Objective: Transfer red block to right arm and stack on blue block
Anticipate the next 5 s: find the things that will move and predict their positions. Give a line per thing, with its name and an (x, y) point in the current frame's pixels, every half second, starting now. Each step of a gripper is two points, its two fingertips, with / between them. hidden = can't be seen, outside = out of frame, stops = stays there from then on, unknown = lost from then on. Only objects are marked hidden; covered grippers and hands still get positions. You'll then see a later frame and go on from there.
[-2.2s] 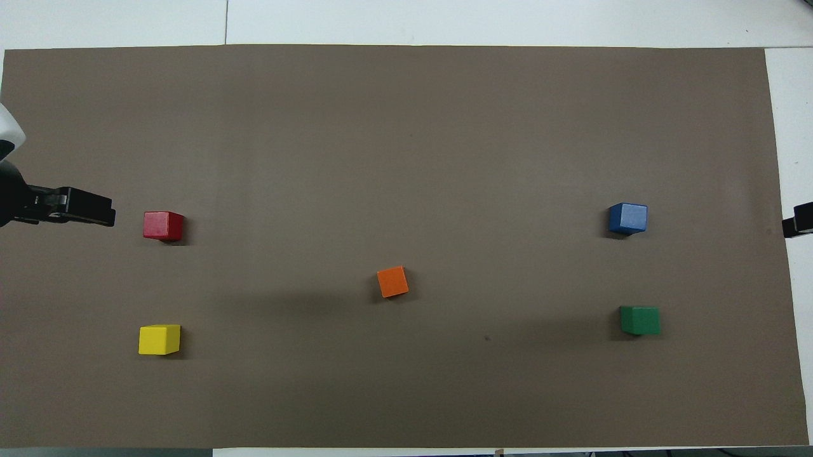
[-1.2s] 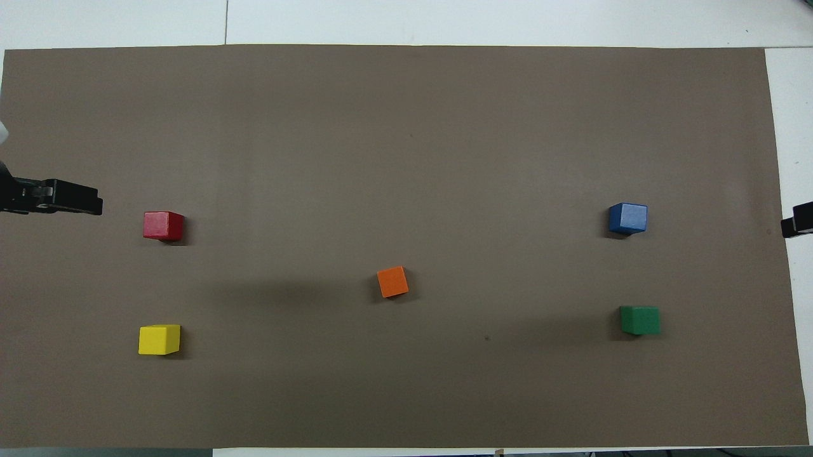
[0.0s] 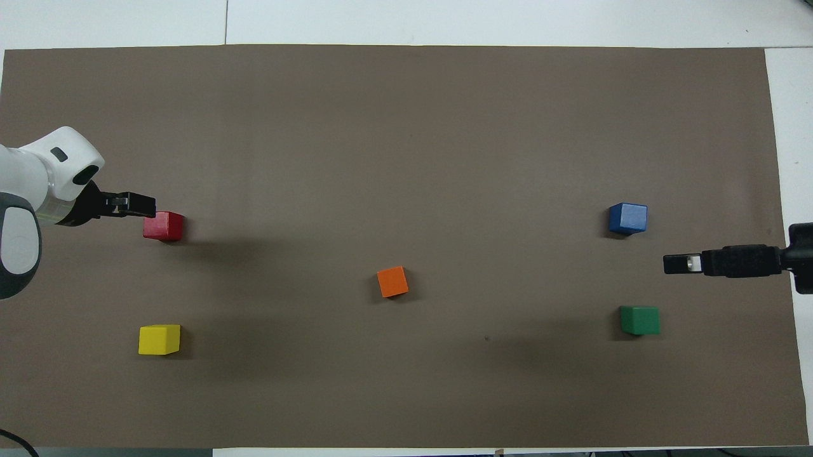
red block: (163, 226) (163, 226) (163, 226) (158, 218) (125, 197) (123, 209) (142, 236) (169, 241) (165, 250) (196, 235) (260, 203)
robot's left gripper: (149, 209)/(97, 210) (174, 223)/(128, 225) (178, 231)/(140, 233) (168, 223)/(141, 225) (133, 202)/(103, 205) (126, 213)/(93, 223) (161, 242)/(127, 251) (179, 246)/(146, 255) (164, 247)/(136, 275) (204, 220)/(189, 262) (285, 171)/(284, 218)
robot's right gripper: (677, 264)/(663, 264) (635, 285)/(646, 294) (605, 289)/(641, 301) (572, 292)/(622, 298) (520, 291)/(572, 293) (486, 284)/(541, 285) (450, 282)/(504, 281) (446, 272)/(496, 271) (434, 271)/(480, 269) (426, 270)/(472, 268) (406, 265)/(449, 261)

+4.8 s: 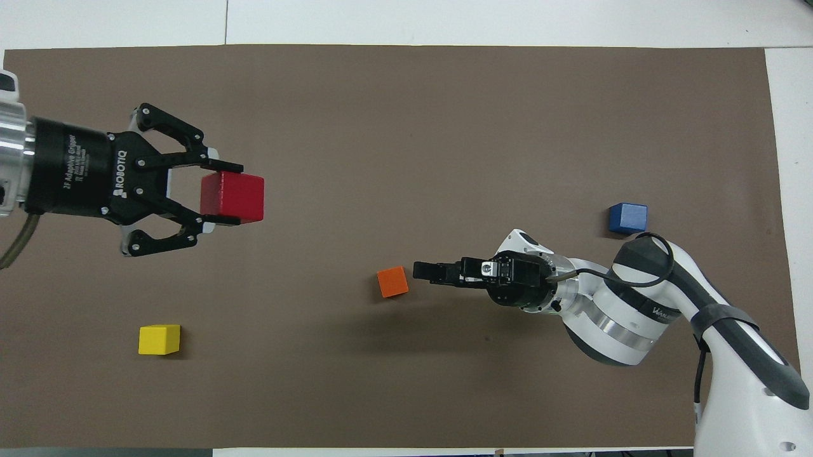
red block: (232, 198) (305, 212) (344, 233) (356, 240) (367, 241) (365, 240) (365, 240) (367, 241) (369, 239) (390, 214) (444, 210)
robot's left gripper: (236, 171)/(232, 217) (324, 185)/(323, 231) (355, 210)/(353, 254) (363, 214)/(363, 258) (376, 217)/(376, 262) (371, 216)/(372, 260) (370, 216)/(371, 260) (361, 204)/(361, 275) (349, 206)/(347, 287) (242, 219)/(238, 314) (193, 210)/(185, 300)
robot's right gripper: (418, 268)/(462, 265) (388, 256)/(427, 251) (373, 235)/(411, 228) (354, 222)/(392, 214) (341, 223)/(380, 213) (342, 218)/(367, 210) (341, 217)/(366, 210) (340, 217)/(364, 209) (341, 216)/(365, 209) (363, 192)/(385, 179) (412, 191)/(427, 170)

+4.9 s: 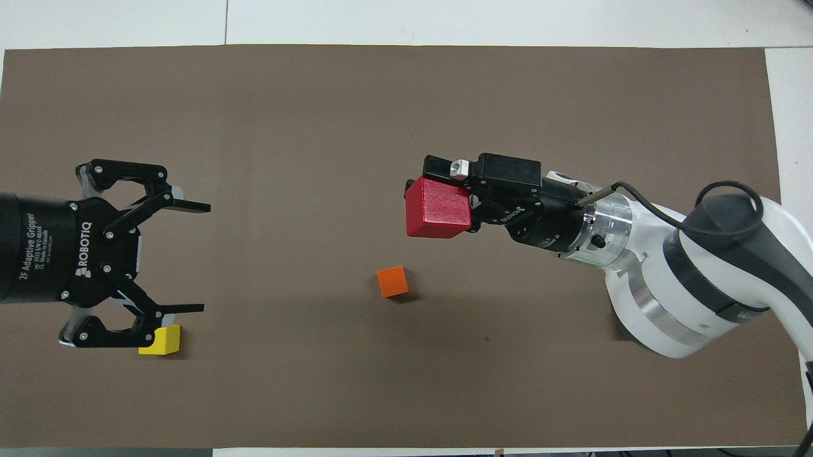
red block: (438, 208) (490, 226) (536, 253) (615, 245) (653, 237) (652, 225) (645, 218) stops
robot's left gripper: (199, 210)/(194, 301) (102, 226)/(54, 293) (44, 242)/outside (34, 258)/outside (68, 238)/outside (101, 217)/(30, 228) (108, 214)/(37, 224) stops
robot's right gripper: (408, 188)/(425, 168) (466, 211)/(464, 188) (523, 236)/(504, 223) (615, 225)/(583, 221) (661, 218)/(625, 216) (659, 213)/(627, 208) (656, 207)/(627, 201) (651, 200)/(623, 195) stops

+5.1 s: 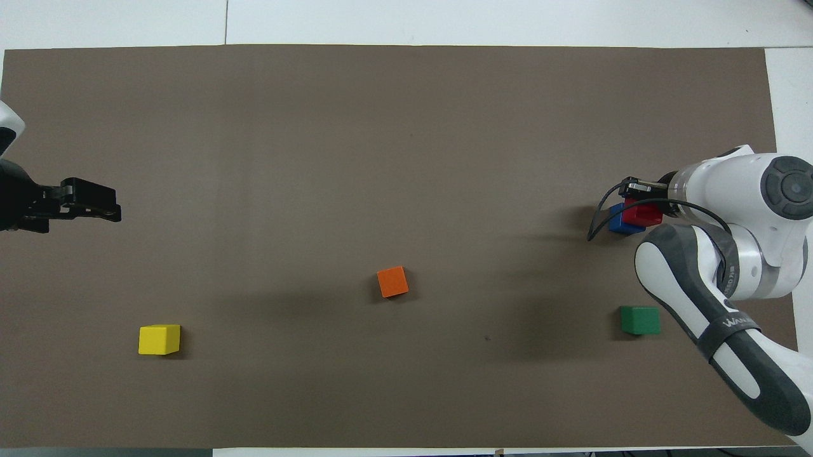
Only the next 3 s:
robot's right gripper: (653, 199)/(626, 192) (656, 201)/(621, 191) (669, 198)/(623, 187) (755, 172)/(692, 171) (805, 232)/(732, 232) outside/(752, 222) outside/(754, 203)

